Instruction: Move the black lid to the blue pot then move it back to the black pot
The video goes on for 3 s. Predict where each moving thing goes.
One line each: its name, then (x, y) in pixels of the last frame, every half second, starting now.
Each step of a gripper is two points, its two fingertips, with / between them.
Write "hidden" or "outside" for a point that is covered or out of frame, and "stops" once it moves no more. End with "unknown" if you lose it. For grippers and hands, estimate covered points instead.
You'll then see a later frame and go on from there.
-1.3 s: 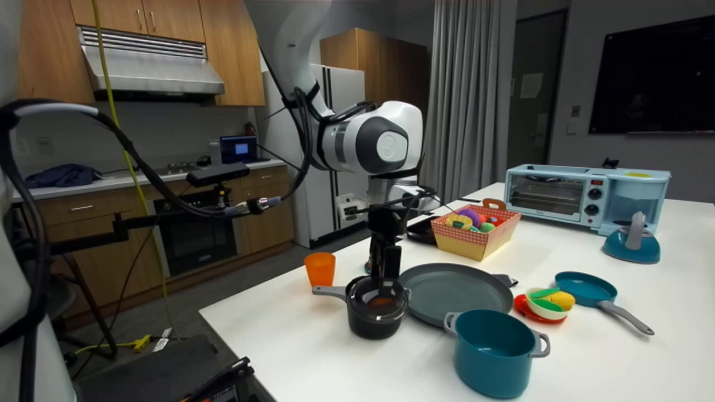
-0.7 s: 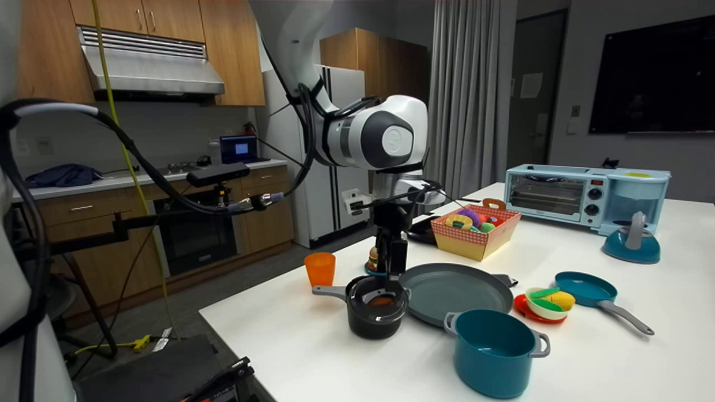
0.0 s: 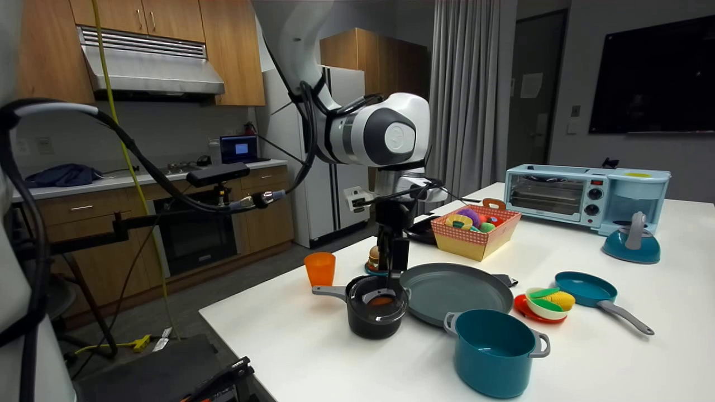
gripper: (393, 288)/(384, 271) (405, 251)/(393, 237) (405, 225)/(386, 209) (390, 220)/(369, 204) (370, 212)/(349, 198) (361, 202)/(338, 191) (359, 202)/(336, 191)

